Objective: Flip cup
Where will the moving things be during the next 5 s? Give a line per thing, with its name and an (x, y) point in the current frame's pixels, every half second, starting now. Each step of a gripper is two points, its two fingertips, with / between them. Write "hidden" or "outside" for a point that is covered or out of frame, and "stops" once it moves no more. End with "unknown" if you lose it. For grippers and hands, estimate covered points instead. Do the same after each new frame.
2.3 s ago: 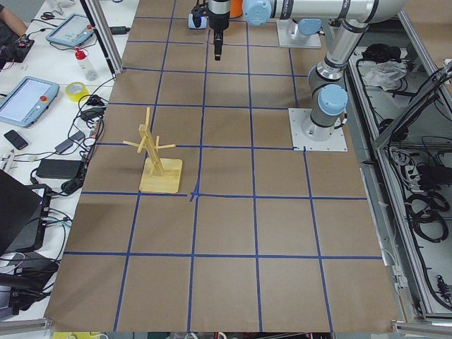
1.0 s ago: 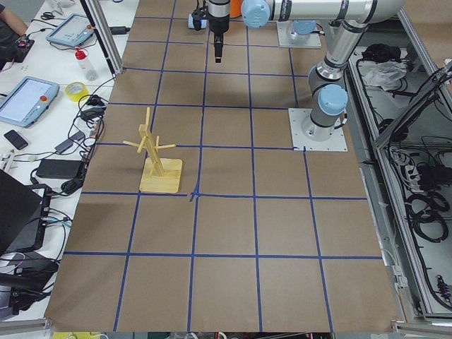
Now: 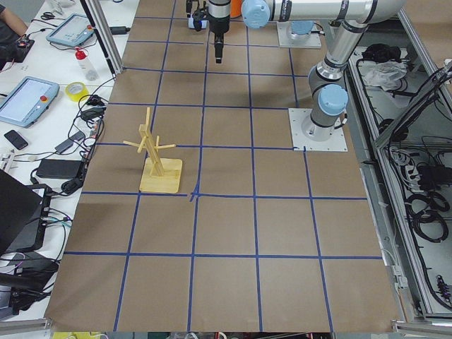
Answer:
light blue cup: (197, 22) (197, 22) (197, 22) (196, 21) (195, 20) (193, 18) (194, 26) (196, 42) (198, 57) (201, 64) (204, 71)
robot's right gripper: (190, 19)/(192, 11) (192, 24)/(193, 16) (193, 26)/(194, 18) (192, 29)/(194, 21) (192, 29)/(194, 22) (189, 24)/(190, 17) (192, 42)/(188, 35) (201, 61)/(191, 55) (207, 70)/(193, 66) (212, 77)/(198, 75) (212, 81)/(198, 80)

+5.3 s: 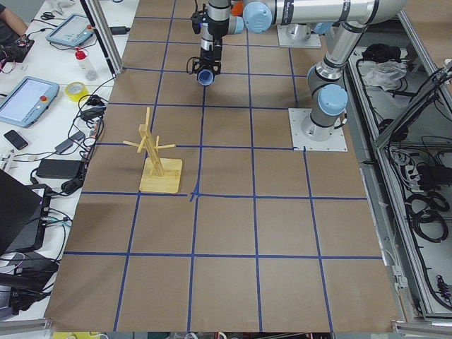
light blue cup: (206, 76) (206, 76) (202, 77) (201, 78) (202, 78) (204, 78) (203, 79) (202, 80) (199, 80) (192, 81) (181, 83)
robot's left gripper: (217, 66)/(216, 52) (217, 66)/(216, 52) (216, 67)/(216, 53) (217, 68)/(217, 54) (211, 68)/(212, 53) (201, 79)/(201, 62) (202, 83)/(201, 66) (205, 84)/(203, 68) (205, 82)/(203, 73) (193, 72)/(192, 71) (183, 78)/(183, 76)
robot's right gripper: (213, 82)/(199, 81) (212, 82)/(198, 80) (209, 76)/(193, 72) (211, 55)/(195, 51) (215, 27)/(202, 21) (219, 0)/outside outside outside outside outside outside

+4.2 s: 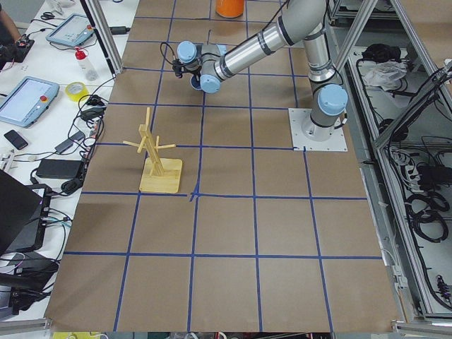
light blue cup: (198, 80) (187, 82) (179, 88) (176, 100) (173, 113) stops
robot's left gripper: (199, 76)/(198, 73) (190, 74)/(189, 73) (176, 83)/(176, 82) (172, 102)/(172, 101) (173, 111)/(173, 110) (173, 112)/(173, 107) (178, 103)/(178, 89) (192, 81)/(191, 66) (206, 63)/(205, 49) (215, 58)/(214, 43) (217, 58)/(216, 43)

